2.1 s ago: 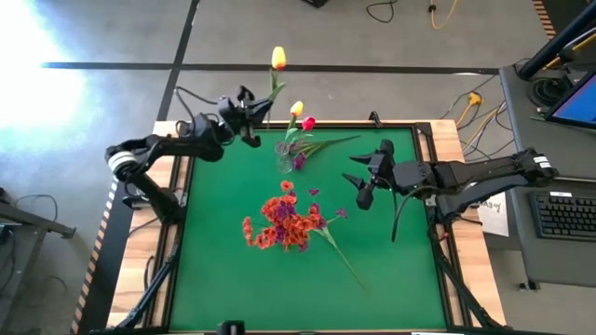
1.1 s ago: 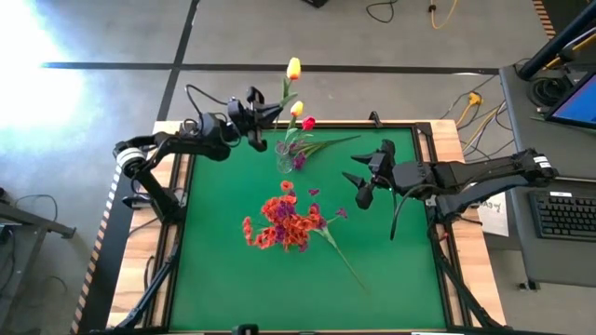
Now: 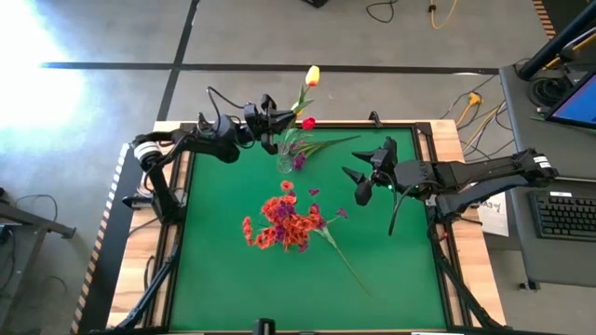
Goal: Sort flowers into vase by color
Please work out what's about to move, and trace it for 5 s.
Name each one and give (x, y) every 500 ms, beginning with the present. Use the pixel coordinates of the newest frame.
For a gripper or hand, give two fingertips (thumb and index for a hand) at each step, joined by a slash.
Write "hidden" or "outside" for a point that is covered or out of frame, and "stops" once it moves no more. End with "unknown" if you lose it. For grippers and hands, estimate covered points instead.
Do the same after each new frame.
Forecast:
yellow tulip: (301, 104) (302, 105) (307, 113) (312, 122) (305, 135) (299, 141) (298, 141) (298, 141) (298, 141) (300, 138) (311, 127)
robot's left gripper: (295, 113)/(295, 113) (297, 115)/(297, 115) (297, 115)/(297, 115) (296, 114)/(296, 116) (296, 115)/(296, 115) (294, 113)/(294, 115) (294, 113)/(294, 115) (295, 114)/(295, 115) (295, 114)/(295, 115) (294, 111)/(294, 116) (288, 100)/(287, 111)
robot's right gripper: (343, 166)/(351, 153) (343, 167)/(351, 154) (342, 169)/(350, 155) (342, 169)/(350, 155) (342, 169)/(350, 155) (340, 164)/(349, 151) (333, 155)/(342, 142) (315, 155)/(321, 139) (312, 150)/(317, 139) (315, 144)/(315, 143) (321, 127)/(321, 127)

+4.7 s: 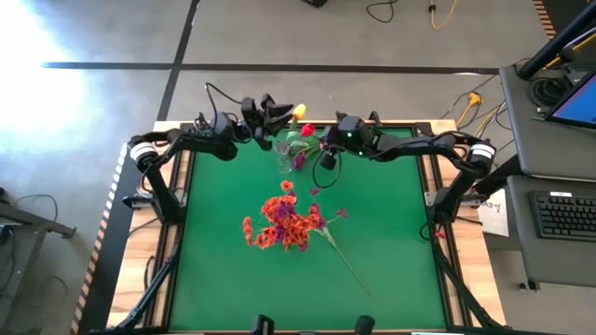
yellow tulip: (302, 136) (317, 121) (319, 106) (316, 102) (316, 101) (322, 95) (335, 86) (348, 77) (333, 66) (322, 65) (314, 67)
yellow tulip: (292, 134) (291, 132) (310, 114) (310, 116) (312, 118) stops
human hand: outside outside outside outside outside outside outside outside (216, 325)/(210, 311) (225, 321)/(221, 307) (235, 317)/(235, 302)
robot's left gripper: (292, 107)/(292, 115) (283, 95)/(283, 105) (277, 77)/(276, 89) (276, 76)/(270, 92) (265, 67)/(263, 83) (258, 70)/(259, 88) (257, 74)/(257, 94) (258, 66)/(260, 88) (268, 67)/(271, 87) (279, 62)/(284, 81) (290, 68)/(294, 86)
robot's right gripper: (316, 138)/(316, 138) (325, 121)/(325, 120) (329, 116)/(329, 115) (326, 113)/(326, 112) (328, 117)/(328, 117) (337, 115)/(337, 115) (354, 111)/(354, 111) (366, 81)/(366, 81) (347, 59)/(347, 59) (336, 57)/(336, 56) (328, 61)/(328, 61)

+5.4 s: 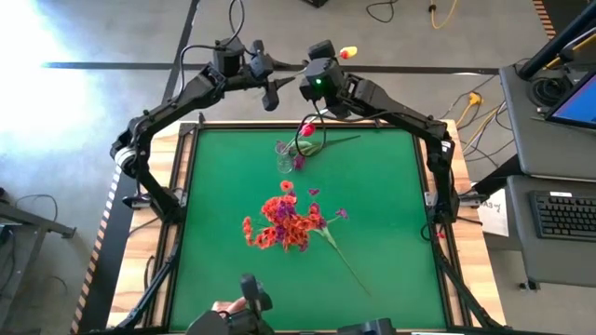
yellow tulip: (307, 68) (305, 69) (302, 70) (298, 69) (293, 66) (294, 69) (292, 135) (285, 144) stops
human hand: (244, 314)/(246, 299) (246, 314)/(248, 301) (249, 314)/(250, 304) (250, 314)/(250, 304) outside outside outside outside outside outside (185, 322)/(184, 304)
robot's left gripper: (290, 68)/(293, 78) (294, 69)/(296, 76) (295, 73)/(295, 73) (295, 74)/(295, 74) (285, 66)/(285, 66) (281, 73)/(281, 73) (250, 67)/(250, 67) (241, 103)/(241, 103) (245, 109)/(245, 109) (235, 98)/(235, 98) (243, 106)/(243, 106)
robot's right gripper: (327, 61)/(327, 61) (322, 65)/(322, 64) (321, 65)/(320, 65) (318, 63)/(317, 58) (322, 63)/(319, 51) (323, 49)/(327, 35) (336, 50)/(346, 34) (339, 58)/(348, 42) (339, 68)/(347, 53) stops

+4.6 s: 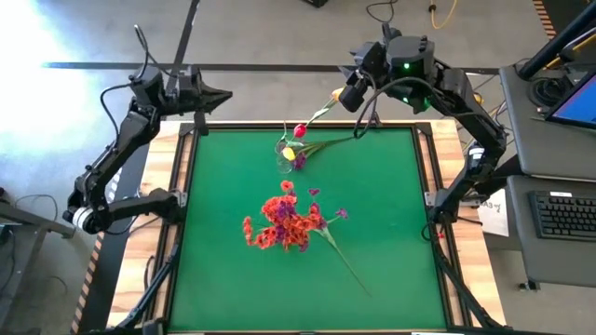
yellow tulip: (287, 142) (287, 142) (287, 142) (287, 142) (287, 142) (287, 142) (288, 141) (289, 140) (288, 135) (282, 121) (270, 87)
human hand: outside (185, 322)/(184, 304) (212, 304)/(219, 284) (230, 299)/(234, 283) (244, 300)/(248, 286) (254, 301)/(257, 290) (257, 301)/(259, 293) (257, 301)/(259, 295) (249, 300)/(250, 294) (235, 300)/(236, 292) (225, 300)/(226, 288)
robot's left gripper: (232, 95)/(232, 95) (247, 108)/(247, 110) (261, 113)/(259, 123) (270, 117)/(267, 128) (282, 123)/(279, 133) (287, 127)/(283, 138) (291, 129)/(288, 137) (290, 132)/(289, 132) (283, 125)/(283, 125) (277, 112)/(277, 112) (278, 82)/(278, 82)
robot's right gripper: (340, 68)/(349, 55) (339, 69)/(349, 56) (340, 71)/(349, 58) (336, 73)/(345, 60) (332, 76)/(341, 63) (332, 76)/(341, 63) (332, 76)/(341, 63) (334, 79)/(342, 66) stops

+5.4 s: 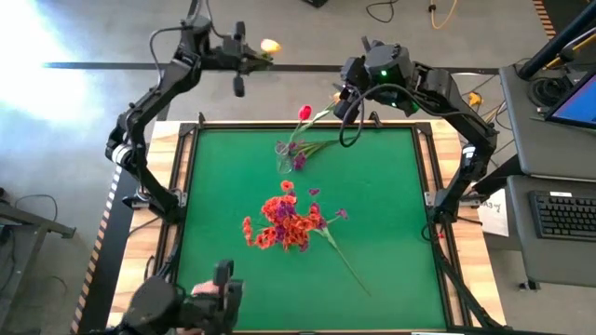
yellow tulip: (261, 59) (250, 75) (242, 92) (253, 105) (265, 109) (269, 117) (274, 133) (272, 139) stops
robot's left gripper: (272, 62)/(272, 62) (260, 80)/(260, 80) (256, 99)/(256, 99) (265, 113)/(265, 113) (273, 116)/(273, 116) (276, 122)/(276, 122) (280, 124)/(279, 131) (279, 123)/(277, 137) (282, 124)/(277, 140) (283, 127)/(278, 139) (273, 124)/(273, 140)
robot's right gripper: (334, 86)/(341, 73) (329, 96)/(336, 83) (331, 102)/(338, 90) stops

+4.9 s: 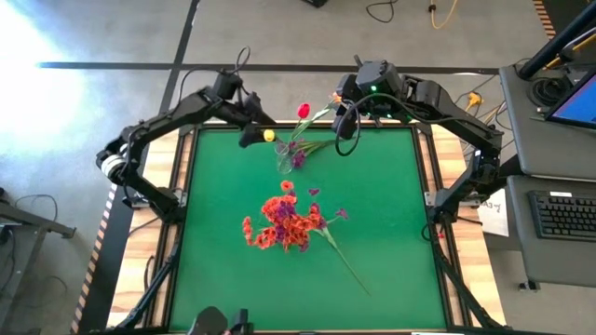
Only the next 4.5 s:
yellow tulip: (275, 140) (273, 138) (259, 179) (253, 193) stops
robot's left gripper: (275, 125)/(275, 140) (268, 118)/(269, 135) (263, 108)/(265, 127) (257, 101)/(262, 121) (244, 139)/(252, 152) (250, 158)/(262, 169) (246, 175)/(259, 186) (245, 179)/(258, 190) (247, 187)/(256, 194) (251, 191)/(252, 191)

